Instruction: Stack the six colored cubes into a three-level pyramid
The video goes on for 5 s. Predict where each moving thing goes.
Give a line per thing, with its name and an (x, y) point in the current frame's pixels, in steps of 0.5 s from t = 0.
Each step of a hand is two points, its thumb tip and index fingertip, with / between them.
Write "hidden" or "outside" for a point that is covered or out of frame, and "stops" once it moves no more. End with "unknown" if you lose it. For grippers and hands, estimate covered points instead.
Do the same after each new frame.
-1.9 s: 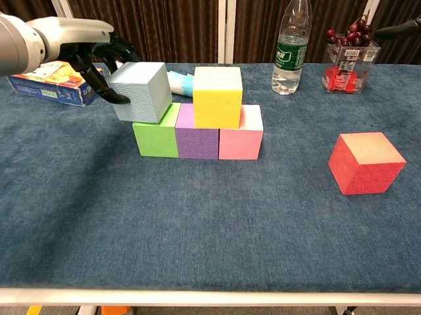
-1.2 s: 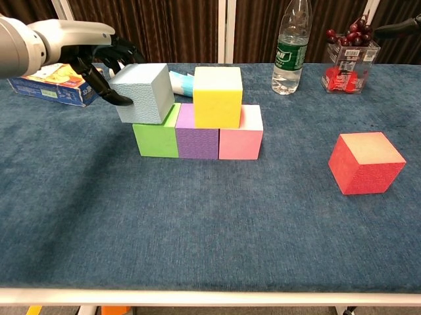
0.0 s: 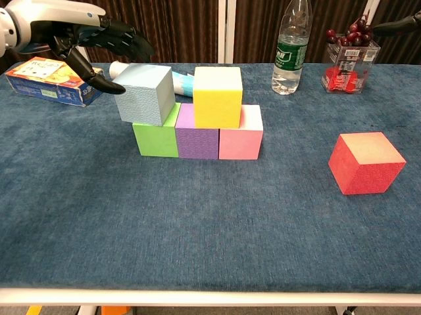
light blue cube: (145, 94) (145, 94) (144, 94) (143, 89) (145, 87) (157, 90) (165, 91) (168, 93) (169, 95) stops
left robot hand: (125, 91)/(155, 54) (125, 99)/(157, 66) (130, 96)/(159, 68) (132, 90)/(154, 61) (135, 88)/(155, 60) (147, 90)/(166, 62) (157, 92)/(173, 63) (160, 94)/(176, 65) (163, 97)/(179, 66) (164, 99)/(181, 68) (165, 99)/(182, 68)
right robot hand: (372, 30)/(372, 0) (371, 33)/(372, 0) (372, 34)/(373, 0) (370, 33)/(371, 0) (371, 33)/(372, 0) (375, 33)/(375, 0) (379, 32)/(379, 0) (381, 32)/(382, 0) stops

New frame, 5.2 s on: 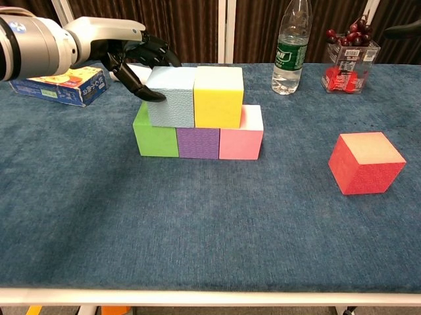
red cube: (366, 163) (366, 163) (366, 163) (366, 163) (366, 163) (366, 163) (366, 163) (366, 163) (365, 159) (351, 121) (299, 51)
left robot hand: (166, 98)/(182, 68) (164, 97)/(180, 66) (166, 98)/(182, 67) (166, 98)/(183, 66) (160, 93)/(180, 55) (88, 49)/(107, 17) outside outside outside outside outside
right robot hand: (383, 33)/(384, 0) (382, 34)/(383, 0) (382, 34)/(383, 0) (382, 34)/(382, 0) (384, 32)/(385, 0) outside (416, 158)/(385, 75) (396, 165)/(367, 88) (373, 168)/(349, 97) (359, 127)/(343, 62) (307, 48)/(300, 7)

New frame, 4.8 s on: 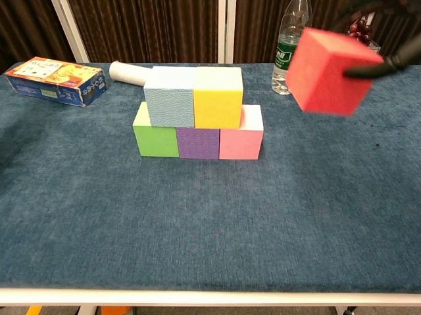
red cube: (332, 72) (254, 32) (204, 43) (197, 51) (192, 54) (191, 54) (191, 54) (189, 43) (197, 34) (195, 39) (191, 48)
right robot hand: (343, 73)/(337, 13) (256, 25)/(250, 0) (200, 39)/(196, 0) (193, 48)/(190, 0) (205, 46)/(198, 0) (226, 56)/(210, 13) (211, 65)/(191, 7) (203, 44)/(197, 0) (209, 37)/(208, 0) (206, 45)/(210, 0) (201, 55)/(209, 0)

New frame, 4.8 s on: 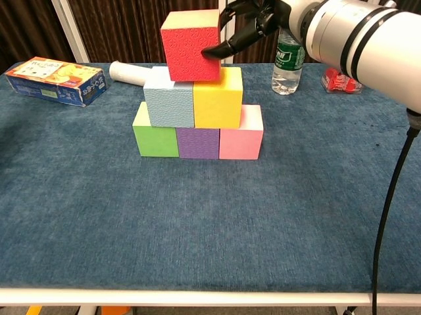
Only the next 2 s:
red cube: (191, 45) (190, 51) (189, 54) stops
right robot hand: (201, 53)/(209, 0) (200, 59)/(208, 0) (198, 63)/(205, 2) (199, 69)/(202, 2) (256, 41)/(254, 1)

